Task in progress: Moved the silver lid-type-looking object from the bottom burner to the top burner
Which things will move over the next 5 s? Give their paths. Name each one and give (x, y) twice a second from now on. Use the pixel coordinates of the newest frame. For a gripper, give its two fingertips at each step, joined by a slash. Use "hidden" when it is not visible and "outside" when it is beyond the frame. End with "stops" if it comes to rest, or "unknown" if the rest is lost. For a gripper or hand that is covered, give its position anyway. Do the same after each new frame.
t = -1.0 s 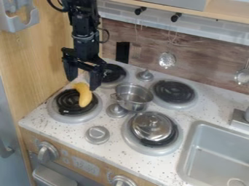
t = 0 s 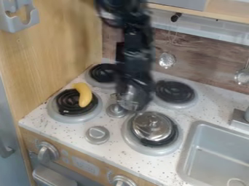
silver lid: (152, 126) (152, 126) (152, 126) (152, 130) (158, 128) (182, 98) (183, 95) (179, 93) (175, 92) stops
black robot gripper: (120, 96)/(140, 110) (139, 119)/(158, 131) (145, 122)/(156, 134) (148, 125)/(156, 137) (159, 123)/(165, 133) (178, 94)/(184, 105) (179, 91)/(185, 103) (174, 89)/(184, 100) (169, 86)/(183, 97) (159, 87)/(176, 98) (146, 90)/(167, 103)

